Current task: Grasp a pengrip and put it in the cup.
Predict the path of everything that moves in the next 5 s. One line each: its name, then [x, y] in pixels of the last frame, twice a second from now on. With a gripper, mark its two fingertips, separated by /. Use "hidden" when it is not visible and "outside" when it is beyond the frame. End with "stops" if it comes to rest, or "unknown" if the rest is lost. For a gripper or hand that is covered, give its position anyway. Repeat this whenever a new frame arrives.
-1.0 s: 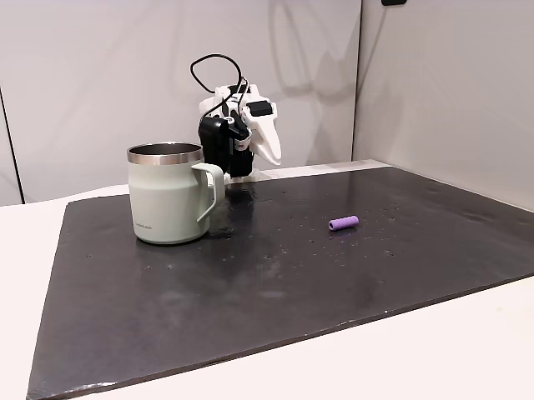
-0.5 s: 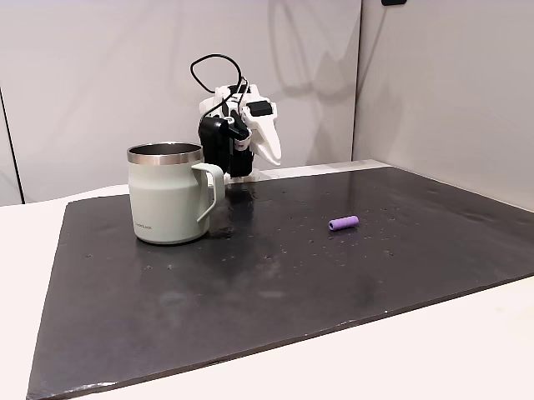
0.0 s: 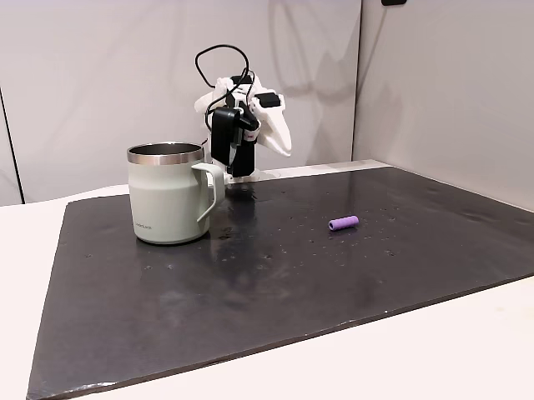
purple pen grip: [344, 223] [344, 223] [344, 223] [344, 223] [344, 223] [343, 214] [338, 166] [332, 118] [278, 90] [202, 85] [167, 108]
white robot gripper: [289, 151]/[288, 156] [306, 124]/[303, 130] [328, 131]/[322, 136] [336, 165]/[328, 166] [344, 200]/[333, 195] [349, 218]/[337, 210] [340, 169]/[329, 164] [331, 121]/[322, 118] [274, 92]/[270, 90] [196, 87]/[197, 85] [156, 88]/[161, 95]

